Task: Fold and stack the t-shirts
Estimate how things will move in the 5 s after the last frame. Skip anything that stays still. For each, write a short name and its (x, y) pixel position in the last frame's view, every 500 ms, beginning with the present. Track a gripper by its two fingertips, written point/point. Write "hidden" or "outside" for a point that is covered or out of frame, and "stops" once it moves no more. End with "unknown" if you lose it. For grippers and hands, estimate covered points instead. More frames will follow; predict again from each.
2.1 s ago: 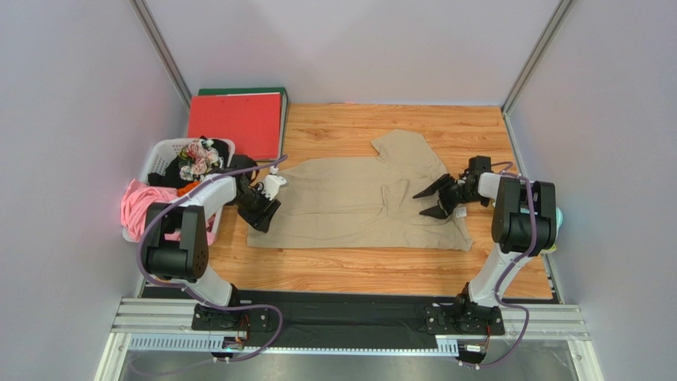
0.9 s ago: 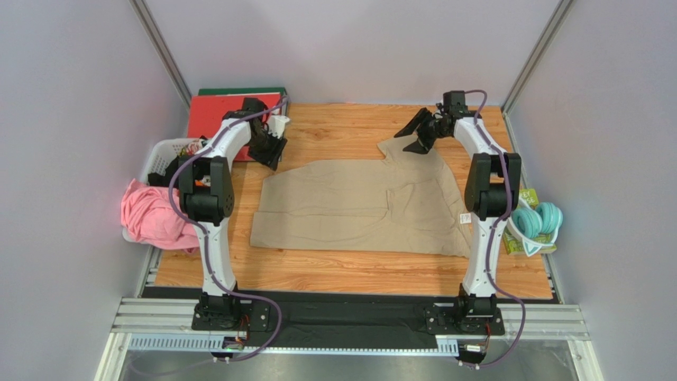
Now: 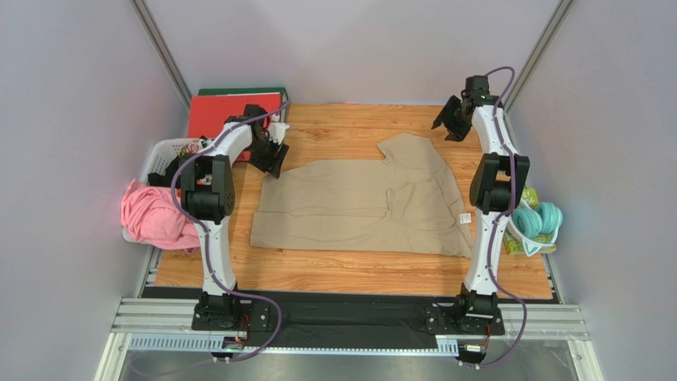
robot's left gripper: (267, 171)/(279, 177) (267, 166)/(280, 171) (265, 168)/(277, 172) (265, 169)/(277, 174) (271, 175)/(282, 179) (276, 185)/(282, 187) (279, 185)/(279, 185) (277, 182)/(277, 182) (274, 167)/(274, 167) stops
robot's right gripper: (435, 129)/(447, 139) (432, 135)/(443, 146) (423, 133)/(432, 144) (424, 138)/(428, 144) (425, 138)/(430, 145) (425, 139)/(429, 144) (426, 144)/(426, 144) (425, 137)/(425, 137) (427, 126)/(427, 126) stops

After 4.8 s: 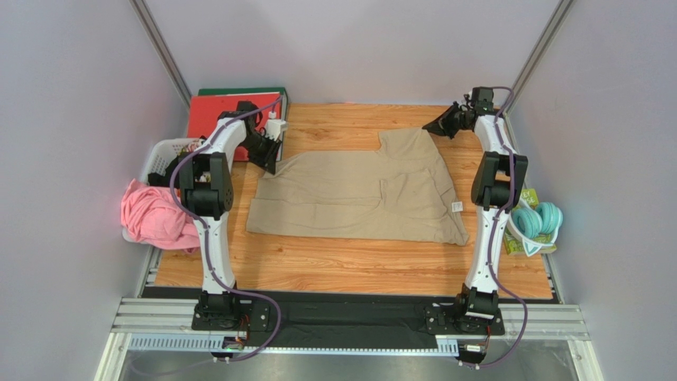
beige t-shirt: (366, 190) (366, 190) (366, 190) (366, 190) (366, 190) (366, 190) (366, 190) (365, 189) (362, 193) (357, 202) (357, 206)
robot's left gripper: (271, 171)/(275, 173) (271, 167)/(276, 169) (273, 166)/(275, 167) (259, 168)/(264, 169) (261, 167)/(266, 169) (266, 169)/(268, 169) (267, 162)/(267, 162) (263, 157)/(263, 157) (251, 166)/(251, 166) (252, 183)/(252, 183) (250, 195)/(250, 195)
robot's right gripper: (425, 129)/(425, 129) (424, 134)/(424, 134) (424, 134)/(424, 134) (424, 135)/(424, 135) (424, 136)/(424, 136) (424, 136)/(424, 136) (424, 135)/(424, 135) (429, 120)/(429, 120) (431, 128)/(431, 128) (432, 164)/(432, 164) (423, 216)/(432, 224)

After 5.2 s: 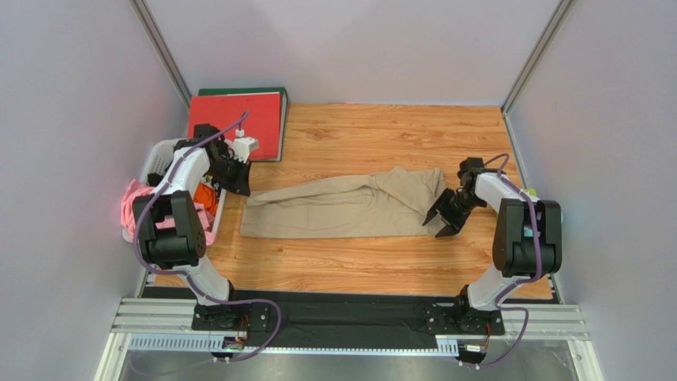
robot's left gripper: (248, 194)/(249, 194) (246, 191)/(251, 193) (250, 195)/(259, 198) (253, 199)/(263, 203) stops
robot's right gripper: (424, 224)/(436, 235) (428, 145)/(438, 155) (404, 163)/(413, 172) (403, 159)/(411, 167) (398, 157)/(406, 164) (396, 170)/(398, 171) (399, 164)/(399, 164) (398, 201)/(400, 202) (403, 194)/(415, 202) (422, 185)/(430, 191) (436, 183)/(444, 189)

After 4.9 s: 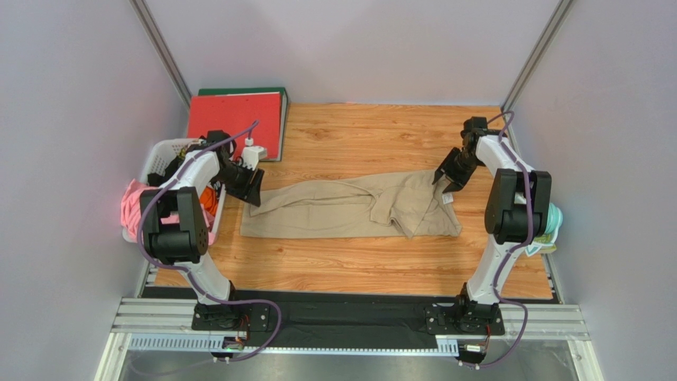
robot's left gripper: (249, 201)/(260, 205) (249, 202)/(259, 206) (249, 202)/(258, 206) (249, 201)/(252, 202) (250, 204)/(255, 206) (252, 205)/(260, 209) (249, 207)/(258, 212) (252, 216)/(261, 221) (257, 214)/(257, 214) (251, 213)/(251, 213) (249, 212)/(249, 212)
robot's right gripper: (434, 183)/(443, 191) (432, 181)/(438, 186) (436, 178)/(436, 178) (442, 176)/(442, 176) (441, 177)/(441, 177) (440, 177)/(440, 177) (439, 177)/(439, 177) (439, 176)/(439, 176) (437, 176)/(437, 176) (446, 165)/(446, 165) (452, 171)/(456, 175)

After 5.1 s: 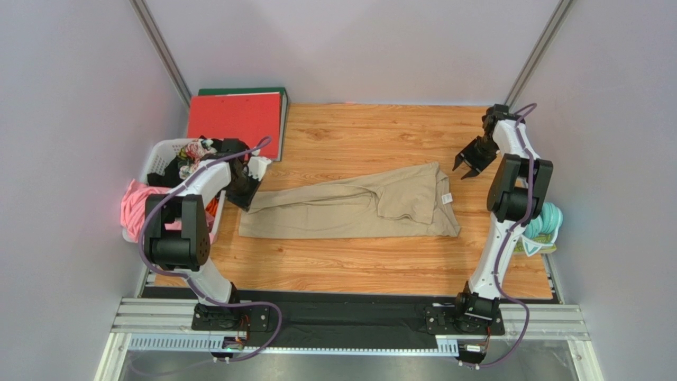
robot's left gripper: (247, 210)/(247, 210) (236, 186)/(258, 198) (255, 185)/(274, 195) (254, 191)/(273, 202) (254, 194)/(273, 204) (254, 192)/(273, 202) (256, 186)/(275, 197) (252, 186)/(271, 196) (251, 196)/(270, 205) stops
robot's right gripper: (455, 170)/(463, 177) (422, 180)/(433, 187) (420, 217)/(430, 225) (423, 218)/(425, 219) (432, 219)/(432, 219) (439, 236)/(439, 236) (439, 236)/(439, 236) (429, 205)/(439, 211) (350, 209)/(358, 210) (348, 184)/(358, 181) (342, 187)/(348, 184)

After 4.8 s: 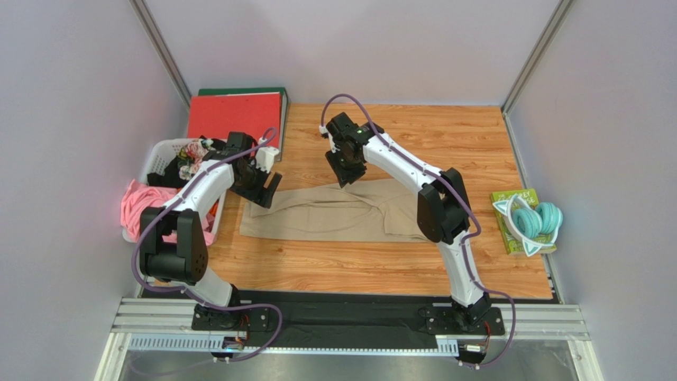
beige t-shirt: (355, 211) (355, 211) (355, 211) (355, 212) (355, 213) (355, 214) (355, 214) (355, 214) (355, 214) (367, 205) (371, 202)
robot's left gripper: (250, 197)/(270, 206) (248, 197)/(268, 206) (247, 196)/(267, 205) (247, 196)/(267, 205) (247, 196)/(267, 205) (247, 196)/(266, 206) (249, 189)/(268, 198) (259, 181)/(277, 189) (251, 198)/(269, 207) (250, 187)/(268, 196) (266, 185)/(284, 196)
robot's right gripper: (343, 186)/(350, 182) (341, 191)/(349, 187) (347, 197)/(349, 196) (345, 206)/(349, 204) (345, 224)/(352, 219) (363, 180)/(374, 176) (407, 177)/(416, 180) (415, 186)/(421, 189) (416, 188)/(422, 191) (429, 167)/(435, 171) (399, 148)/(410, 153)

